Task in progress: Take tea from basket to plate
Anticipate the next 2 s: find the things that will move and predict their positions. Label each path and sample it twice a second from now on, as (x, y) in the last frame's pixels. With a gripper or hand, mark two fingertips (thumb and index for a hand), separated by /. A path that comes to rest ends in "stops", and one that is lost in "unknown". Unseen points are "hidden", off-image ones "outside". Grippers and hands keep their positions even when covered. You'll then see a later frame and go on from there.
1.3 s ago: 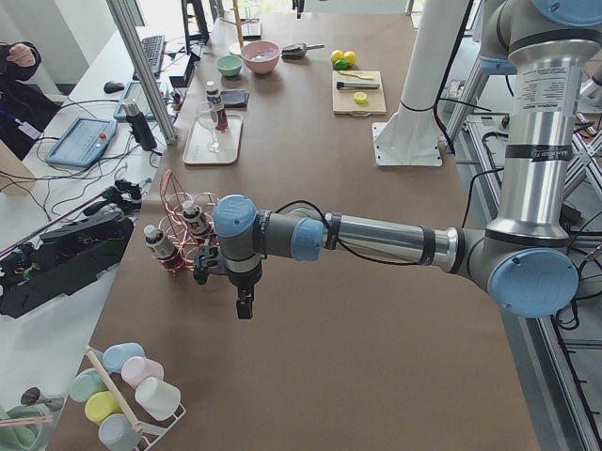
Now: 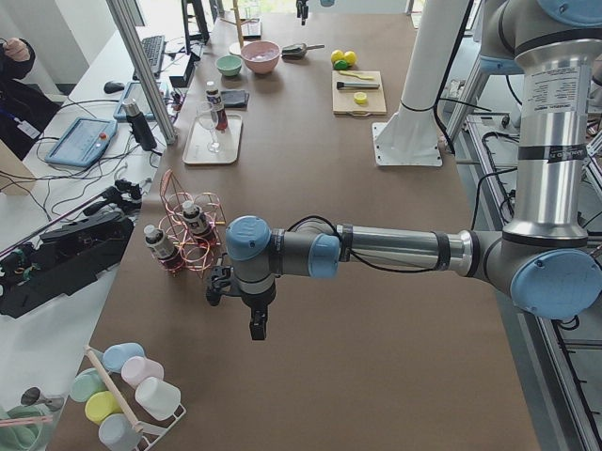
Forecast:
person's hand: (7, 43)/(5, 50) (7, 48)/(6, 55) (7, 53)/(8, 61) (7, 55)/(7, 63) (7, 57)/(5, 65)
robot's right gripper: (305, 24)/(301, 17) (297, 16)/(295, 9) (297, 10)/(295, 2) stops

